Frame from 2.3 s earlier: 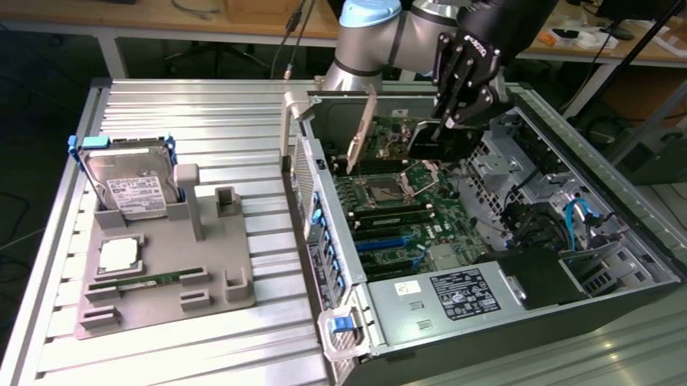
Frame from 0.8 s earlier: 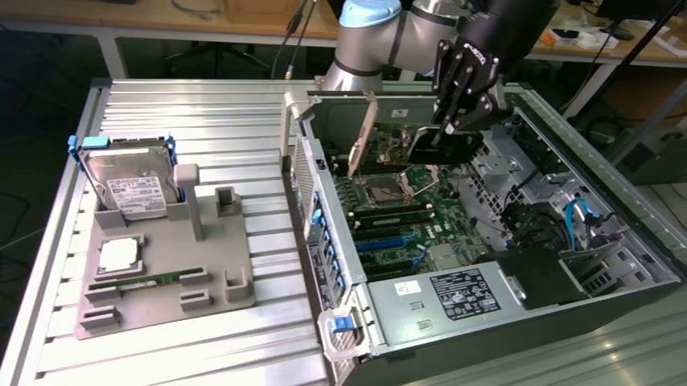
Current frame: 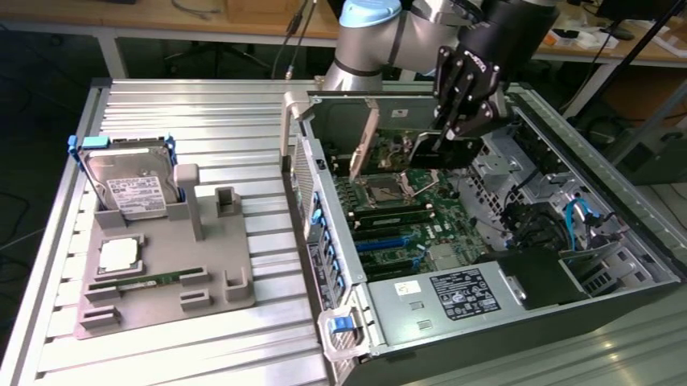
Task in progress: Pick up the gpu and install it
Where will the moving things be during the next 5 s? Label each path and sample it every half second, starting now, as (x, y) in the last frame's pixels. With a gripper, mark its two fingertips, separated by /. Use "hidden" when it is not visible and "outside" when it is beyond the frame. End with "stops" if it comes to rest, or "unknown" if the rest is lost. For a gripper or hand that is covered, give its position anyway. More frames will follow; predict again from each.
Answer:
graphics card with metal bracket: (416, 149) (416, 155) (415, 161) (413, 166) (412, 170) (412, 174) (411, 178) (410, 181) stops
gripper: (435, 138)/(440, 147) (435, 143)/(440, 152) (434, 149)/(439, 159) (433, 155)/(438, 164) (432, 160)/(437, 170) (431, 166)/(436, 176) (429, 170)/(434, 180) stops

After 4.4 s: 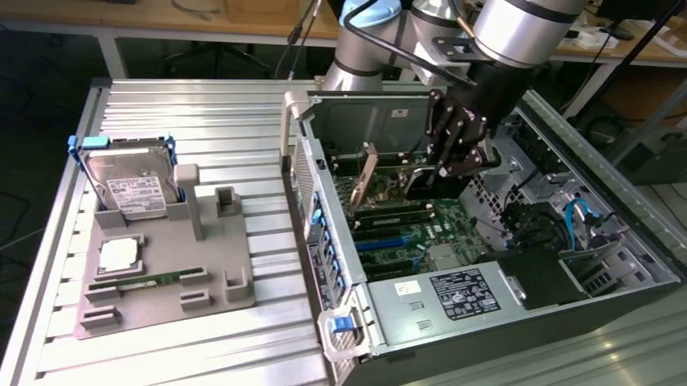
graphics card with metal bracket: (410, 182) (409, 184) (407, 190) (404, 198) (401, 204) (399, 207) (399, 208) (397, 209) (395, 212) (393, 214) (391, 217)
gripper: (429, 171)/(434, 181) (428, 172)/(433, 182) (428, 176)/(433, 186) (426, 188)/(431, 197) (420, 194)/(425, 204) (416, 198)/(421, 208) (416, 199)/(421, 208) (416, 199)/(421, 208) (416, 199)/(421, 208) (414, 202)/(419, 211) (410, 206)/(414, 215)

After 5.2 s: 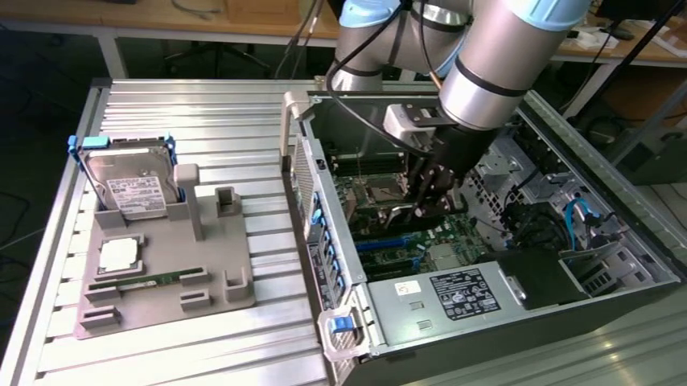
gripper: (407, 208)/(412, 217) (401, 210)/(405, 220) (398, 212)/(403, 222) stops

